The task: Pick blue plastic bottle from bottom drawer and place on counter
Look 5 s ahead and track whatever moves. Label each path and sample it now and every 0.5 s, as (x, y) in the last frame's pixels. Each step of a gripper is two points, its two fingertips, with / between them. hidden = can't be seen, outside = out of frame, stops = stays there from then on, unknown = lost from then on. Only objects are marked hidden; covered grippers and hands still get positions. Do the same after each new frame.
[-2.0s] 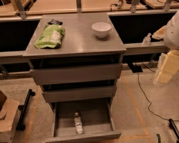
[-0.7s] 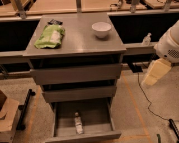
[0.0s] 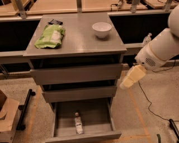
robot gripper: (123, 89)/(121, 85) (110, 90)/(108, 87) (109, 89)/(108, 87) (102, 96)/(100, 94) (98, 101)/(97, 98) (95, 104)/(94, 102) (89, 108)/(89, 105) (86, 110)/(85, 107) (85, 110)/(84, 108) (82, 113)/(82, 110) (81, 115)/(81, 113)

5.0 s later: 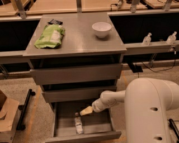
clear plastic bottle with label: (79, 124) (79, 124) (79, 124) (79, 124) (79, 124) (79, 124) (79, 124) (78, 124) (74, 125) stops
robot gripper: (81, 115)/(81, 113) (80, 115)/(80, 113) (79, 116)/(79, 114) (78, 118)/(77, 116) (76, 119)/(76, 118) (74, 120)/(73, 119) (70, 121)/(70, 119) (70, 122)/(71, 120) (70, 123)/(70, 121) stops

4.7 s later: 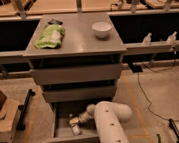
clear plastic bottle with label: (75, 125) (75, 125) (75, 125) (75, 125) (75, 125) (75, 125) (76, 125) (77, 125) (77, 125) (75, 122) (71, 116)
robot gripper: (70, 123)/(71, 122) (70, 123)/(71, 122) (70, 123)/(71, 122) (70, 123)/(71, 122) (70, 123)/(71, 122) (70, 123)/(71, 122) (71, 123)/(72, 122) (72, 123)/(73, 122) (72, 122)/(73, 121) (70, 119)/(72, 119) (66, 112)/(68, 112)

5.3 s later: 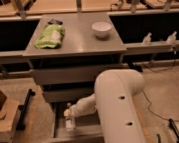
clear plastic bottle with label: (70, 118) (72, 123) (71, 123) (71, 124) (71, 123) (72, 121) (72, 118) (75, 110) (78, 103) (81, 97) (83, 92)
robot gripper: (64, 115)/(67, 115) (65, 119)/(68, 119) (65, 120)/(68, 119) (64, 120)/(67, 120) (64, 119)/(66, 119) (63, 118)/(66, 117) (63, 116)/(66, 115) (66, 108)/(68, 106) (69, 101)/(70, 97) (71, 96)/(72, 92) (74, 90)/(75, 86)

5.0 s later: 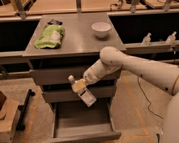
clear plastic bottle with label: (83, 92) (87, 77) (87, 62) (86, 52) (88, 49) (90, 38) (93, 26) (94, 25) (94, 27) (88, 50) (80, 109)
robot gripper: (74, 90)/(75, 86) (78, 76)/(78, 71) (78, 61)/(79, 57) (77, 52)/(78, 48) (78, 49)/(79, 45) (81, 38)/(82, 34) (83, 27)/(84, 23) (85, 25)/(86, 22) (85, 27)/(86, 24) (81, 32)/(82, 29) (75, 38)/(74, 36)

